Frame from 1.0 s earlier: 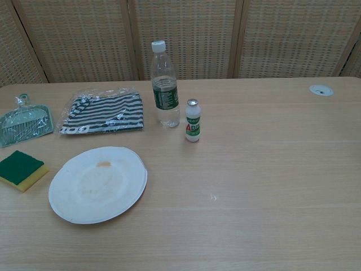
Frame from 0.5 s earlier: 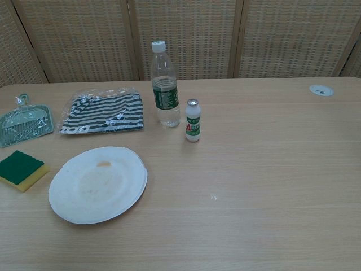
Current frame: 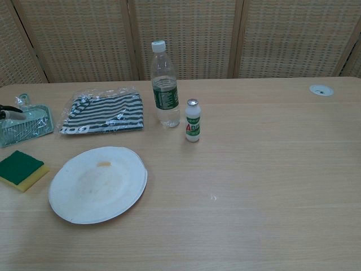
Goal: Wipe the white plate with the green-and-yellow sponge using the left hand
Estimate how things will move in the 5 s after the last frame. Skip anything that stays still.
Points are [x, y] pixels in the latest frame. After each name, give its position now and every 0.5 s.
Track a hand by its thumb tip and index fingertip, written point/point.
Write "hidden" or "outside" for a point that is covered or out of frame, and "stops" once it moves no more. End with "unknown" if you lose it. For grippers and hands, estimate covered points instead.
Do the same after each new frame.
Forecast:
green-and-yellow sponge: [21, 171] [21, 171] [20, 171] [19, 167] [50, 148] [89, 153] [100, 165] [103, 166] [105, 162] [106, 164] [107, 161]
five-fingered robot hand: [0, 152]/[25, 117] [9, 184]/[45, 149] [11, 187]/[40, 161] [10, 181]/[36, 156] [42, 163]/[67, 137] [83, 165]/[104, 137] [98, 173]/[113, 147] [103, 175]/[117, 148] [104, 170]/[118, 143] [106, 172]/[119, 146] [107, 169]/[120, 142]

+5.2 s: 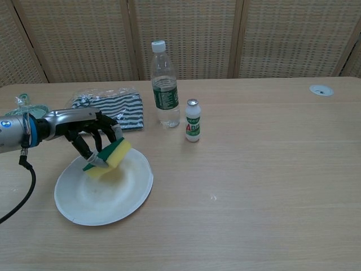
green-and-yellow sponge: [108, 158] [99, 147] [94, 149] [101, 149] [104, 148] [105, 143] [100, 150] [103, 156] [97, 136] [55, 133] [31, 156]
five-fingered robot hand: [107, 165]/[120, 138] [97, 157]/[113, 130] [89, 162]/[110, 139] [95, 163]/[118, 143] [96, 162]/[120, 144] [97, 159]/[120, 139] [91, 165]/[117, 146] [92, 170]/[119, 152] [88, 150]/[113, 131] [50, 148]/[74, 125] [23, 169]/[57, 133]

